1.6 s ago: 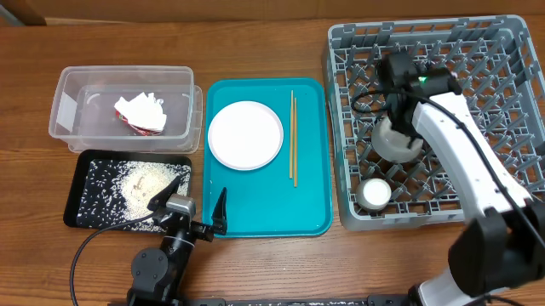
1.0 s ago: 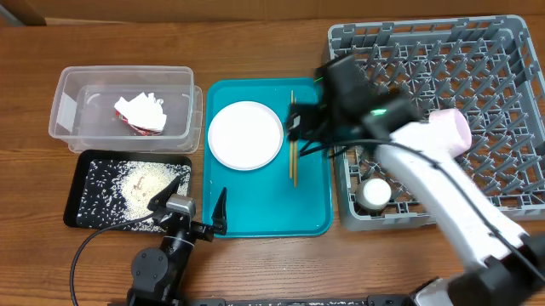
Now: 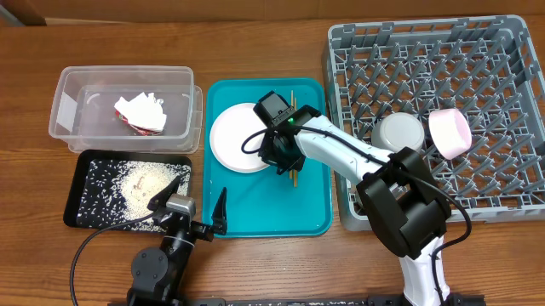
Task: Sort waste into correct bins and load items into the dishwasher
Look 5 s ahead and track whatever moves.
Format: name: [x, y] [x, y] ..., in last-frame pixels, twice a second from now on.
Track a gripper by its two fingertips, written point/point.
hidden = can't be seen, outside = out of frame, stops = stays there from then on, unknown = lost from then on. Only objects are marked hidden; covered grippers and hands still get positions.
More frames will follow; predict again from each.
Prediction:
pale pink plate: [247, 138] [335, 101] [423, 65] [485, 38] [441, 49] [431, 58] [430, 66] [428, 73] stops
wooden chopstick: [291, 134] [291, 134] [291, 134] [291, 134] [291, 134] [291, 134] [290, 134] [294, 130] [317, 106] [340, 82] [354, 77]
wooden chopstick: [295, 142] [295, 142] [295, 142] [295, 142] [295, 142] [295, 142] [295, 142] [297, 142] [302, 140] [308, 139] [312, 138]
robot's right gripper: [274, 161]/[278, 163] [297, 131]/[297, 131] [479, 72]/[479, 72] [507, 68]/[507, 68] [460, 71]/[460, 71] [355, 94]/[385, 88] [268, 145]/[288, 139] [282, 151]/[291, 149] [290, 159]/[290, 159] [317, 107]/[317, 107] [348, 119]/[362, 117]

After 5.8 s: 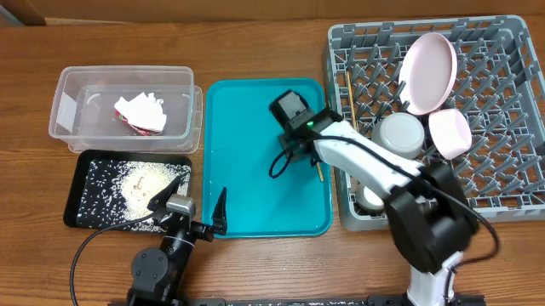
wooden chopstick: [312, 138] [312, 138] [312, 138] [302, 144] [289, 131] [322, 126] [348, 122] stops
robot's right gripper: [295, 147]/[315, 139] [304, 158]/[309, 156] [300, 154]/[315, 147] [310, 155]/[312, 154] [299, 141]/[299, 141] [351, 109]/[352, 108] [330, 113]/[359, 108] [350, 159]/[402, 140] [419, 155]/[482, 143] [387, 174]/[433, 168] [381, 176]/[424, 169]

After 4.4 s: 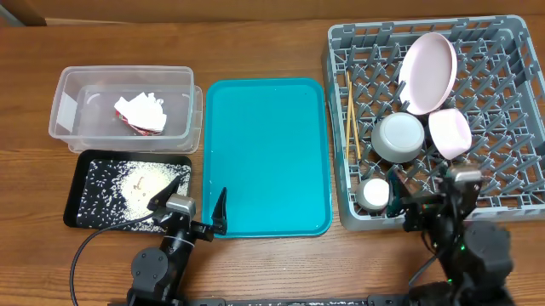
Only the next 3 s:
robot's right gripper: [392, 173]/[440, 168] [381, 176]/[424, 169] stops

